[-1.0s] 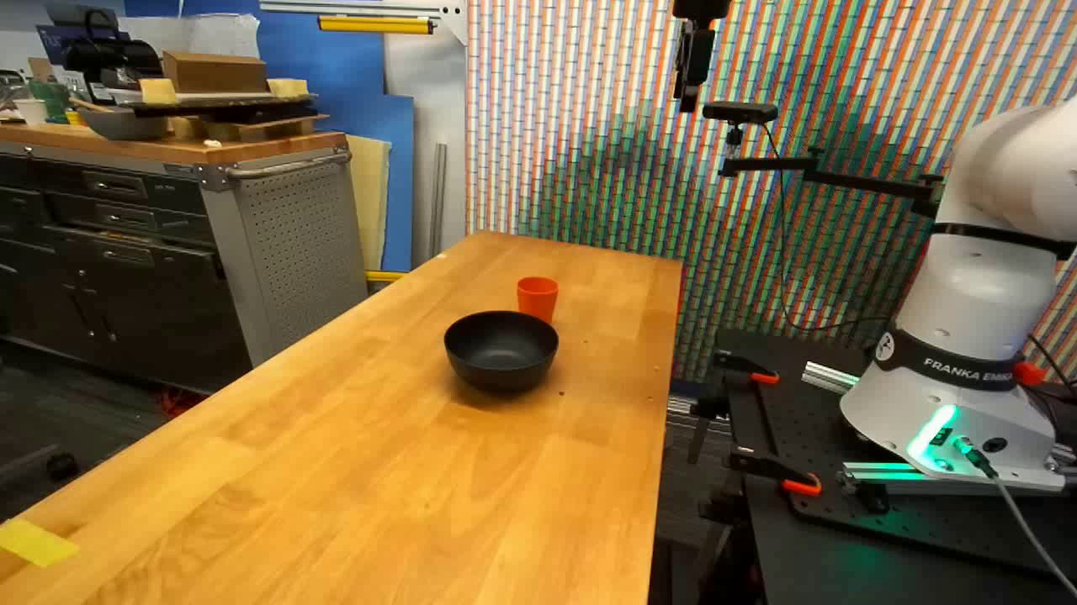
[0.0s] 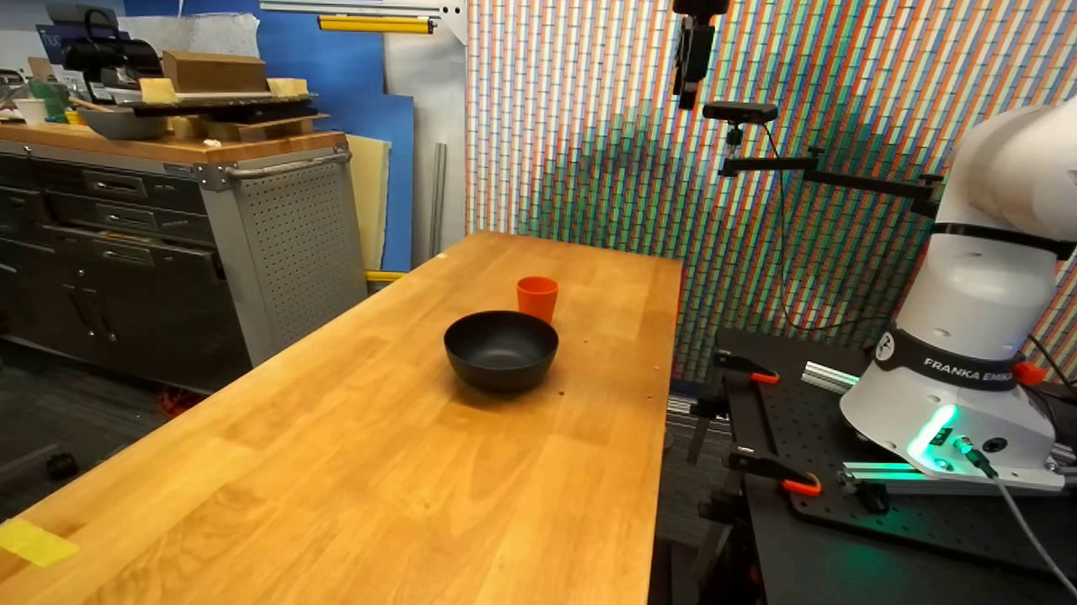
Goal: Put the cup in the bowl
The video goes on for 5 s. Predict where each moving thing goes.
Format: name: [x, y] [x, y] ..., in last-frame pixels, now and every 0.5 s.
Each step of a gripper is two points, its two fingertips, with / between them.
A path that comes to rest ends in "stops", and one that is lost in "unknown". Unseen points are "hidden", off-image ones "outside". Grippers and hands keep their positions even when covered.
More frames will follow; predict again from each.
orange cup: [537, 301] [537, 301] [537, 301] [537, 301] [537, 301] [537, 301] [532, 290] [524, 274] [517, 258] [516, 274] [527, 311]
gripper: [679, 94]/[685, 108] [629, 97]/[636, 115] [540, 147]/[547, 169] [515, 214]/[520, 225] [530, 254]/[535, 257] [535, 268]/[540, 269] [533, 292]/[536, 295] [532, 288]/[532, 289] [518, 253]/[518, 253] [509, 265]/[510, 265] [520, 304]/[522, 304]

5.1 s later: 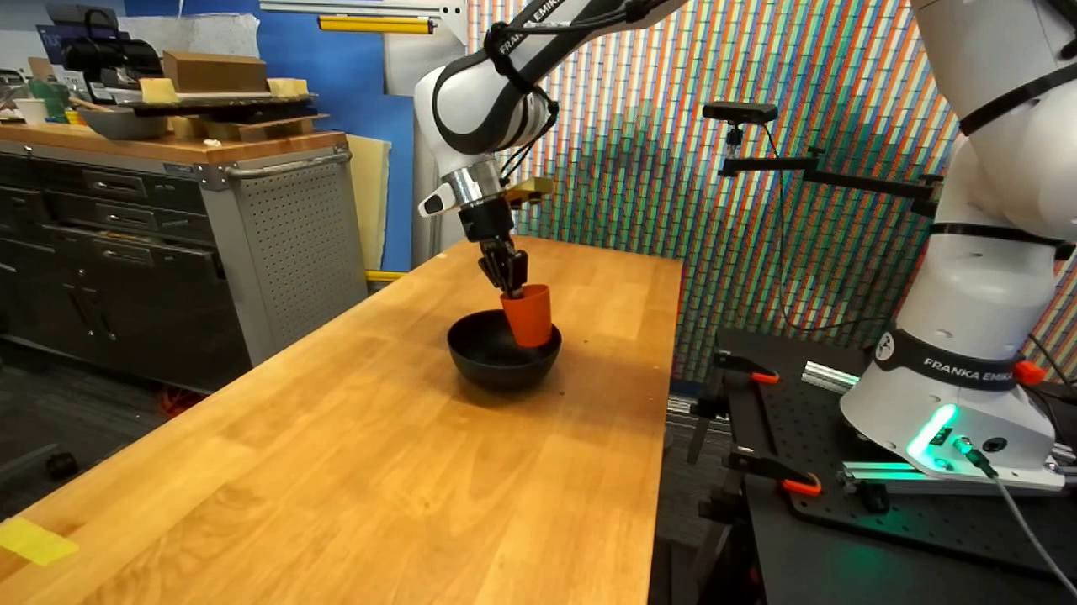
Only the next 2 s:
orange cup: [528, 316] [508, 335] [499, 334] [490, 331] [483, 329]
gripper: [520, 309]/[522, 309] [499, 330]/[500, 330] [472, 326]/[486, 329] [462, 275]/[495, 284] [477, 191]/[508, 202]

